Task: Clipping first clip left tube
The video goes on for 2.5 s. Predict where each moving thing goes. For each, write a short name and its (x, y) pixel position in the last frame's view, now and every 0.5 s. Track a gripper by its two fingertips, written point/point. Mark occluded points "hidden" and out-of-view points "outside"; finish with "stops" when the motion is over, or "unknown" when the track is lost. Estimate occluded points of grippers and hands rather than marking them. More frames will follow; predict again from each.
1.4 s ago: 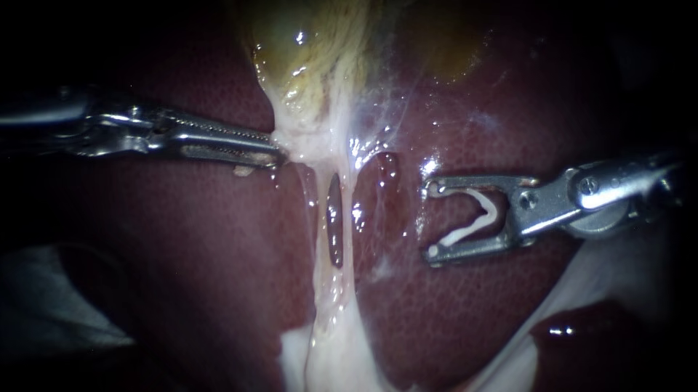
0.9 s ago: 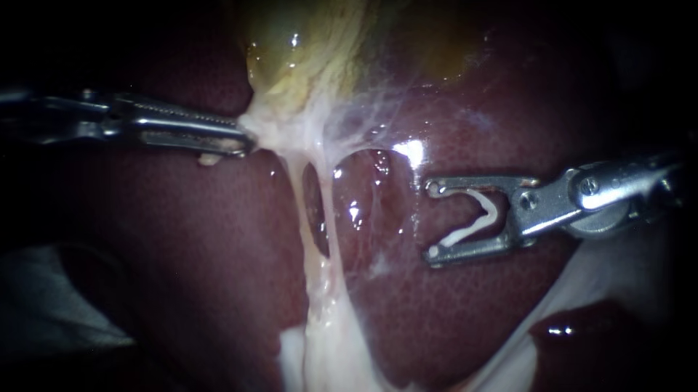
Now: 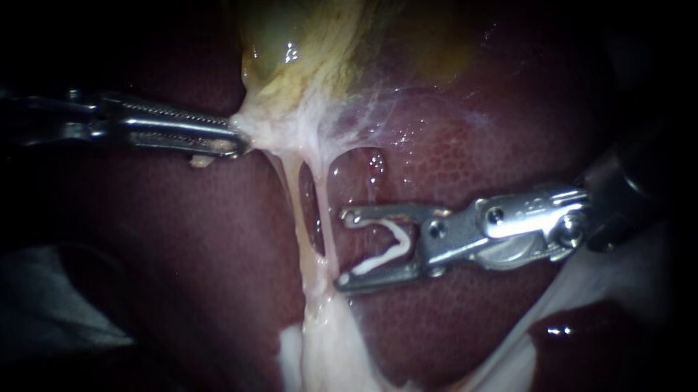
white surgical clip: (377, 248) (358, 252) (334, 259) (311, 270) (303, 278) (295, 286)
right gripper: (344, 216)/(338, 285) (327, 222)/(320, 286) (303, 231)/(300, 293) (278, 247)/(281, 302) (268, 263)/(271, 302) (258, 279)/(260, 301)

